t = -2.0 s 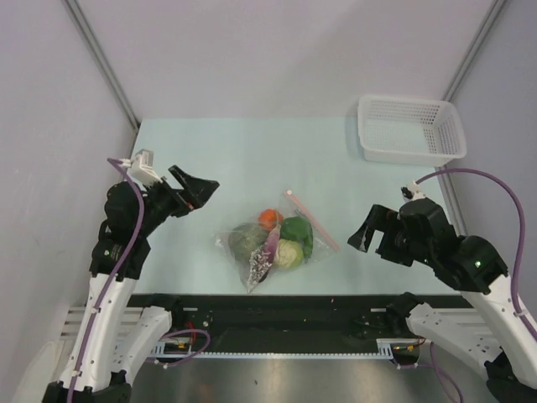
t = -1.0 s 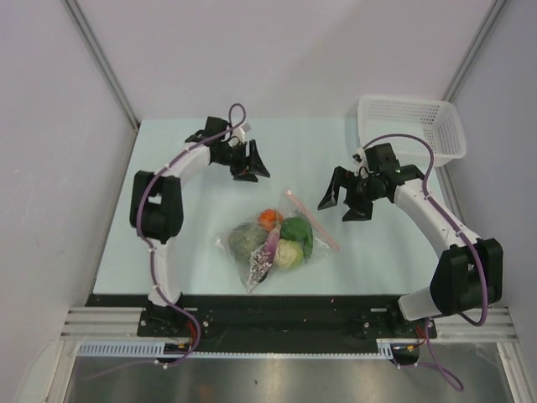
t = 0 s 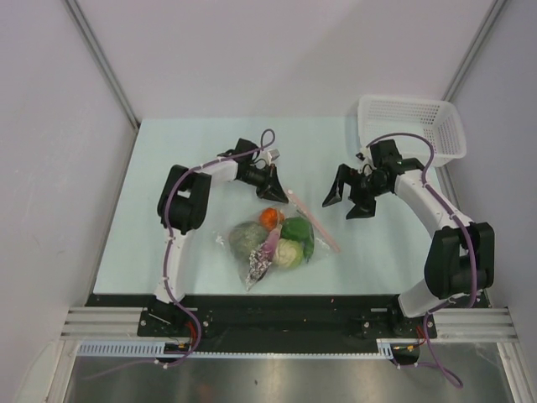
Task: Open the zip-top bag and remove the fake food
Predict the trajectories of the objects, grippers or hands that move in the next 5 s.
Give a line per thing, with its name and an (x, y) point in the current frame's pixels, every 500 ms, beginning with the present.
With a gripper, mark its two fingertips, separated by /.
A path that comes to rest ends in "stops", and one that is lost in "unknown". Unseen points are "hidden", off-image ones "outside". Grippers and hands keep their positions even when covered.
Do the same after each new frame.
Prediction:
clear zip-top bag: (276, 239) (281, 233) (281, 234) (281, 235) (280, 234) (275, 229) (266, 220) (259, 213) (263, 216) (265, 218) (268, 219)
green chili pepper: (309, 238) (313, 223) (313, 224) (313, 225) (311, 223) (306, 215) (295, 207) (282, 193) (295, 195) (298, 199) (301, 209)
green bell pepper: (294, 229) (296, 223) (297, 224) (297, 225) (295, 223) (290, 218) (278, 209) (273, 198) (285, 201) (287, 203) (291, 210)
small orange pumpkin: (271, 219) (272, 212) (273, 215) (274, 217) (272, 216) (265, 213) (253, 206) (249, 200) (254, 204) (257, 207) (259, 209)
grey-green netted melon: (248, 241) (253, 239) (253, 241) (253, 243) (251, 242) (248, 242) (239, 237) (239, 233) (240, 235) stops
purple eggplant: (265, 255) (271, 259) (272, 261) (273, 262) (272, 261) (271, 256) (263, 250) (267, 241) (269, 244) (271, 245) (269, 249)
pale green cabbage: (288, 254) (292, 249) (293, 251) (293, 251) (292, 250) (289, 245) (281, 235) (270, 222) (274, 222) (276, 224) (279, 230)
robot's left gripper: (288, 201)/(288, 201) (292, 185)/(292, 185) (290, 189)/(290, 189) (289, 192)/(289, 192) (290, 191)/(290, 191) (276, 180)/(276, 180) (253, 165)/(253, 165) (261, 168)/(261, 168) (265, 177)/(265, 177) (269, 181)/(269, 181) (272, 186)/(272, 186)
robot's right gripper: (325, 205)/(346, 216) (306, 181)/(322, 186) (290, 172)/(298, 173) (289, 176)/(291, 177) (288, 178)/(290, 179) (295, 185)/(295, 185) (317, 209)/(317, 209) (316, 199)/(328, 200) (302, 172)/(314, 174) (291, 173)/(305, 169) (288, 191)/(293, 180)

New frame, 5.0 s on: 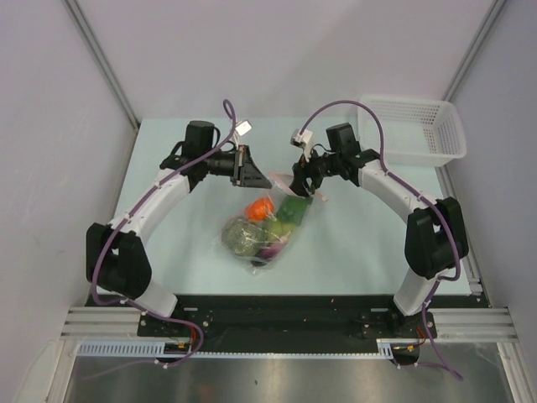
green chili pepper: (301, 209) (306, 211) (307, 215) (307, 219) (306, 220) (305, 218) (305, 218) (301, 215) (299, 213) (297, 209) (298, 208)
green bell pepper: (291, 210) (290, 212) (284, 215) (283, 218) (283, 218) (285, 217) (286, 217) (283, 214) (280, 214) stops
robot's left gripper: (272, 186)/(272, 186) (263, 180)/(264, 180) (239, 175)/(260, 173) (257, 202)/(273, 188) (271, 192)/(284, 179) (276, 187)/(276, 187) (279, 187)/(279, 187) stops
robot's right gripper: (287, 192)/(294, 179) (288, 188)/(288, 188) (286, 190)/(286, 190) (286, 190)/(286, 190) (285, 192)/(285, 192) (286, 189)/(294, 188) (300, 196)/(314, 192) (302, 196)/(311, 192) (294, 198)/(304, 193) (297, 189)/(299, 189) (286, 189)/(294, 185)

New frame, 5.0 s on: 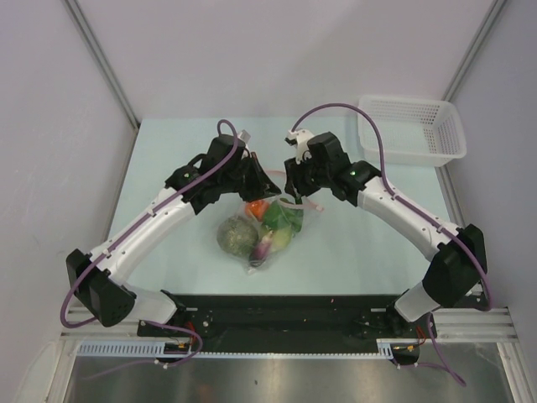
green chili pepper: (298, 208) (310, 192) (322, 175) (337, 157) (383, 131) (389, 128) (381, 135) hidden (381, 135) stops
green bell pepper: (279, 216) (279, 217) (280, 218) (281, 219) (283, 220) (285, 218) (285, 218) (285, 218) (285, 218) (287, 221) (280, 227)
grey-green netted melon: (237, 237) (235, 237) (234, 237) (233, 237) (234, 237) (236, 234) (236, 234) (236, 234) (235, 234) (235, 233) (227, 231)
purple eggplant: (262, 249) (260, 249) (258, 250) (257, 250) (257, 251) (259, 249) (259, 249) (259, 249) (259, 249) (257, 250) (242, 249)
pale green cabbage: (276, 236) (275, 238) (274, 240) (273, 242) (274, 242) (275, 240) (275, 240) (275, 240) (274, 240) (273, 243) (261, 246)
robot's left gripper: (280, 191)/(280, 191) (280, 193)/(280, 193) (280, 192)/(280, 192) (279, 196)/(279, 196) (285, 197)/(285, 197) (289, 191)/(289, 191) (290, 192)/(290, 192) (290, 193)/(290, 193) (289, 192)/(289, 192) (291, 195)/(291, 195) (294, 197)/(294, 197)
robot's right gripper: (286, 190)/(294, 185) (284, 193)/(291, 189) (292, 173)/(295, 171) (353, 126)/(357, 126) (408, 119)/(410, 121) (412, 116)/(414, 118) (398, 122)/(410, 130) (324, 139)/(345, 143) (284, 189)/(304, 197) (281, 204)/(303, 213) (271, 218)/(295, 225)

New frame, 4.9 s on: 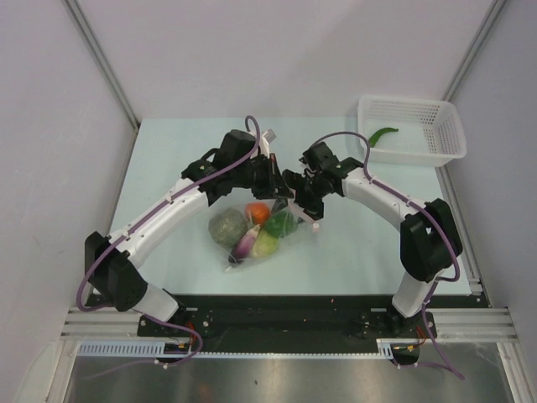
clear zip-top bag: (261, 225) (255, 234) (258, 237) (260, 235) (261, 234) (261, 234) (260, 236) (261, 235) stops
green bell pepper: (281, 223) (276, 234) (279, 241) (281, 238) (284, 236) (284, 234) (283, 232) (286, 224) stops
small orange pumpkin: (258, 214) (251, 224) (256, 227) (258, 224) (261, 222) (263, 221) (263, 224) (264, 222) (262, 217) stops
grey-green netted melon: (229, 228) (222, 238) (224, 237) (226, 235) (230, 233) (233, 232) (235, 237) (238, 240) stops
purple eggplant: (244, 245) (238, 259) (234, 258) (238, 255) (241, 254) (244, 253) (249, 258) (259, 256) (264, 252) stops
pale green cabbage: (263, 243) (256, 253) (256, 256) (259, 254) (262, 251) (265, 251) (270, 253) (276, 249) (279, 243) stops
robot's left gripper: (293, 196)/(293, 196) (294, 202)/(294, 202) (294, 203)/(294, 203) (295, 200)/(295, 200) (297, 197)/(297, 197) (302, 199)/(302, 199) (306, 206)/(306, 206) (307, 204)/(307, 204) (303, 207)/(303, 207) (300, 210)/(300, 210) (300, 211)/(300, 211)
robot's right gripper: (273, 212)/(297, 221) (269, 229)/(290, 232) (277, 226)/(291, 229) (284, 212)/(294, 216) (284, 216)/(303, 233) (280, 227)/(302, 250) (276, 225)/(296, 246) (280, 220)/(296, 233) (281, 209)/(300, 223) (274, 207)/(297, 218) (271, 189)/(296, 196)

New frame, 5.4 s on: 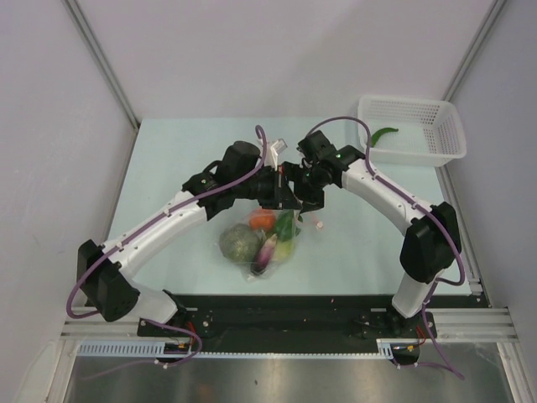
clear zip-top bag: (264, 233) (266, 234) (266, 243) (265, 247) (264, 246) stops
green bell pepper: (286, 226) (289, 227) (291, 234) (292, 240) (293, 234) (300, 208) (295, 214) (290, 227) (290, 228) (289, 228) (296, 213)
small orange pumpkin: (262, 220) (265, 222) (262, 231) (261, 234) (261, 233) stops
grey-green netted melon: (240, 243) (242, 245) (238, 254) stops
purple eggplant: (265, 254) (266, 256) (265, 265) (259, 268) (256, 266) (259, 266) stops
pale green cabbage: (279, 247) (281, 248) (279, 257) (275, 261) (274, 261) (276, 259) stops
robot's right gripper: (275, 205)/(298, 211) (280, 209)/(304, 215) (278, 225)/(304, 228) (279, 240)/(305, 240) (283, 233)/(304, 236) (293, 195)/(309, 204) (337, 157)/(337, 157) (312, 176)/(320, 181) (293, 204)/(309, 213) (283, 215)/(304, 225) (280, 218)/(294, 226)

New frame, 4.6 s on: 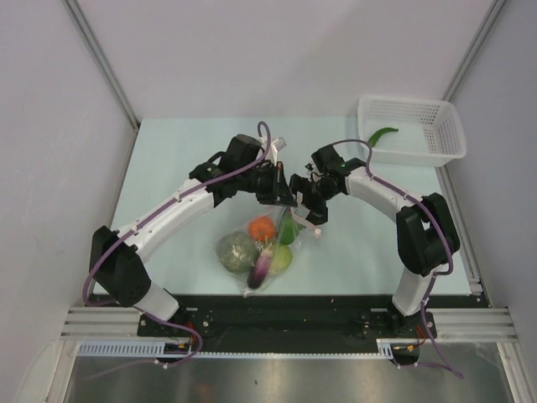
green bell pepper: (289, 228) (299, 208) (326, 176) (380, 134) (398, 130) (401, 139) hidden (411, 144) stops
robot's left gripper: (297, 204)/(297, 204) (295, 204)/(295, 204) (288, 203)/(288, 203) (286, 205)/(286, 205) (291, 206)/(291, 206) (290, 204)/(290, 204) (287, 201)/(287, 201) (288, 199)/(288, 199) (291, 198)/(291, 198) (291, 208)/(291, 208) (289, 216)/(289, 216)
robot's right gripper: (280, 216)/(301, 227) (281, 213)/(297, 221) (323, 167)/(335, 179) (383, 123)/(392, 138) (398, 116)/(410, 130) (395, 130)/(414, 148) (310, 176)/(330, 182) (282, 207)/(290, 209) (274, 232)/(286, 233) (275, 250)/(290, 250) (270, 261)/(283, 260)

